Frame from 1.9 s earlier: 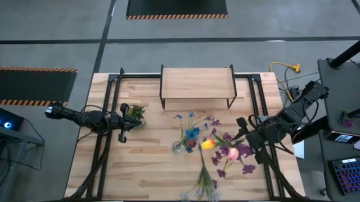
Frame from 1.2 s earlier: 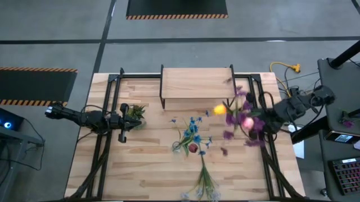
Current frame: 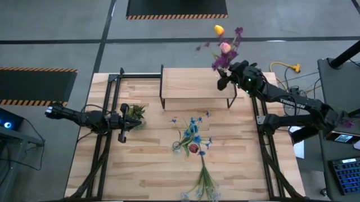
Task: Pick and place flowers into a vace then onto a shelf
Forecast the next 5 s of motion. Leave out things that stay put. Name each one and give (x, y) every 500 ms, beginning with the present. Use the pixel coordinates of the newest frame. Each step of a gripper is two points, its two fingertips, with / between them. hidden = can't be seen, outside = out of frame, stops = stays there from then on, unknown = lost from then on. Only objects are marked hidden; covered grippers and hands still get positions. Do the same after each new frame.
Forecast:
pale blue flower bunch: (204, 181) (204, 181) (204, 181) (204, 181) (204, 181) (204, 181) (204, 181) (204, 181) (202, 180) (199, 179) (196, 177)
robot's right gripper: (217, 68)/(222, 65) (216, 72)/(221, 68) (215, 73)/(222, 68) (217, 73)/(226, 65) (227, 86)/(232, 76) (228, 134)/(224, 121) (229, 168)/(221, 160) (216, 172)/(209, 167) (210, 176)/(203, 172) (206, 175)/(199, 172) (200, 173)/(200, 173)

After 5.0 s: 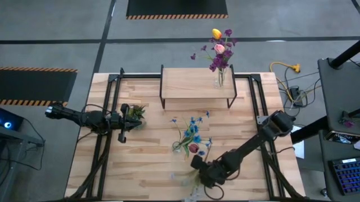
pale blue flower bunch: (196, 177) (181, 175) (176, 172) (176, 165) (175, 161) (175, 159) (175, 159) (175, 158) (175, 159) (175, 158) (172, 156)
robot's left gripper: (141, 123)/(141, 123) (141, 123)/(141, 123) (141, 123)/(141, 123) (138, 124)/(135, 132) (150, 133)/(145, 143) (166, 148)/(161, 159) (174, 153)/(170, 163) (183, 154)/(178, 165) (184, 152)/(181, 162) (183, 154)/(181, 159) (182, 156)/(182, 156)
robot's right gripper: (200, 173)/(200, 173) (191, 173)/(191, 173) (179, 173)/(179, 173) (178, 166)/(178, 166) (178, 161)/(178, 161) (178, 160)/(178, 160) (178, 159)/(178, 158) (178, 159)/(178, 158) (178, 160)/(178, 160) stops

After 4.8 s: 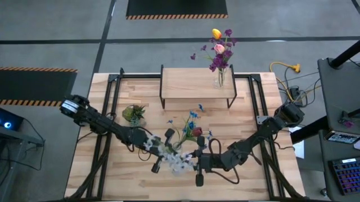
glass vase with blue flowers and red tulip: (188, 133) (188, 133) (188, 133) (187, 133) (186, 132) (185, 134) (178, 138) stops
pale blue flower bunch: (173, 158) (171, 152) (170, 145) (171, 140) (170, 139) (166, 137) (163, 137) (163, 137) (163, 137) (163, 137) (166, 138)
robot's left gripper: (182, 157)/(182, 157) (179, 153)/(179, 154) (175, 144)/(175, 144) (174, 142)/(174, 142) (174, 141)/(174, 141) (171, 141)/(171, 141) (168, 141)/(168, 141) stops
robot's right gripper: (178, 160)/(178, 159) (183, 170)/(183, 161) (200, 173)/(200, 163) (204, 173)/(204, 163) (204, 173)/(204, 164) (204, 173)/(204, 164) (204, 173)/(204, 164) (213, 159)/(212, 154) (220, 125)/(220, 122) (230, 120)/(229, 118) (229, 121)/(229, 119)

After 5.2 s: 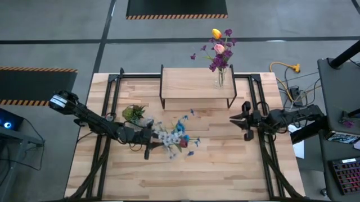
glass vase with blue flowers and red tulip: (178, 138) (178, 138) (178, 138) (178, 138) (178, 138) (178, 138) (180, 136) (184, 126) (193, 118) (193, 114) (188, 94)
pale blue flower bunch: (168, 138) (170, 138) (170, 138) (170, 138) (170, 138) (170, 138) (171, 136) (176, 126) (191, 118) (191, 113) (186, 91)
robot's left gripper: (168, 139)/(167, 143) (164, 135)/(163, 143) (156, 136)/(156, 142) (162, 139)/(161, 148) (169, 141)/(168, 152) (171, 141)/(171, 152) (173, 142)/(172, 149) (172, 132)/(172, 139) (172, 123)/(173, 128) (173, 121)/(174, 125) (171, 104)/(173, 108)

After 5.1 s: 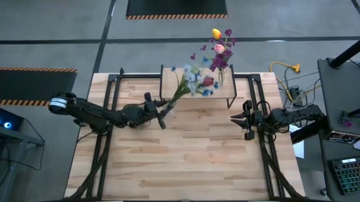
glass vase with blue flowers and red tulip: (187, 90) (188, 75) (200, 68) (196, 61) (195, 63) (192, 64) (188, 62) (186, 62) (183, 63) stops
pale blue flower bunch: (184, 86) (183, 72) (195, 66) (190, 60) (191, 63) (189, 63) (184, 61) (182, 61) stops
robot's left gripper: (171, 101)/(173, 104) (170, 89)/(172, 93) (182, 83)/(184, 87) (180, 76)/(183, 79) (179, 77)/(182, 80) (178, 79)/(181, 82) (177, 80)/(181, 83) (176, 79)/(181, 85) (170, 82)/(176, 87) (166, 79)/(171, 85) (168, 106)/(168, 111)

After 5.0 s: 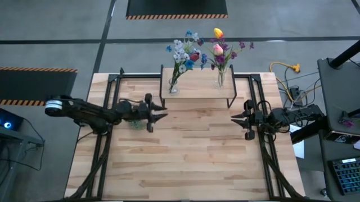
robot's left gripper: (168, 106)/(168, 111) (153, 118)/(153, 118) (145, 117)/(145, 117) stops

